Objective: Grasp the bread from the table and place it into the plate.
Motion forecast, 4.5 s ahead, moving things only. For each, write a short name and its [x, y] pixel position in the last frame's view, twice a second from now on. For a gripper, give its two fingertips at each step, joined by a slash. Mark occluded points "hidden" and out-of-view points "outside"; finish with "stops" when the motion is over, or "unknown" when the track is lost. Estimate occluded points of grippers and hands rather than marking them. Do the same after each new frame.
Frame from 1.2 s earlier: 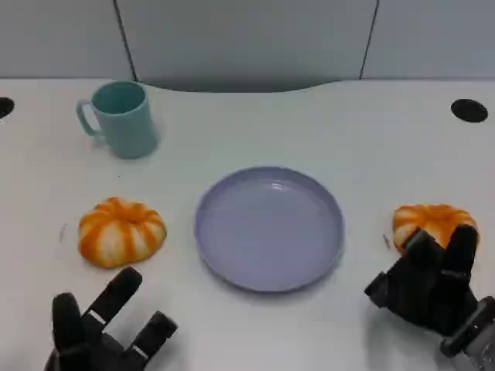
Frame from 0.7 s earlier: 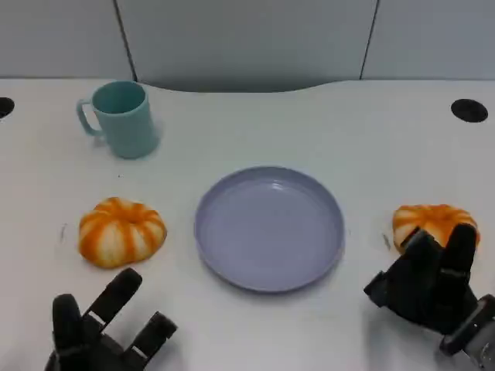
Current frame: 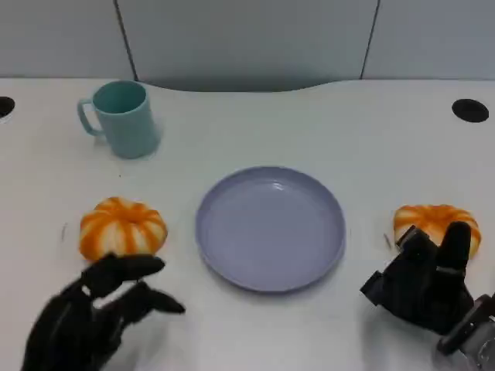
orange striped bread roll: [122, 232] [122, 232] [121, 232] [110, 231] [148, 191] [212, 132] [258, 175] [300, 244] [309, 257] [309, 257]
left gripper: [162, 264]/[111, 257] [163, 264]/[160, 184] [160, 263]/[155, 172] [134, 263]/[134, 200] [167, 223]/[169, 172] [231, 163]/[233, 110] [244, 173]/[251, 103] [244, 201]/[257, 109] [129, 244]/[190, 175] [60, 283]/[155, 232]
right gripper: [459, 225]/[411, 231] [459, 222]/[412, 230] [461, 223]/[413, 230] [458, 230]/[411, 237] [453, 231]/[405, 238] [447, 228]/[399, 233] [443, 228]/[395, 232] [440, 228]/[392, 232] [441, 226]/[393, 231] [451, 226]/[403, 232]

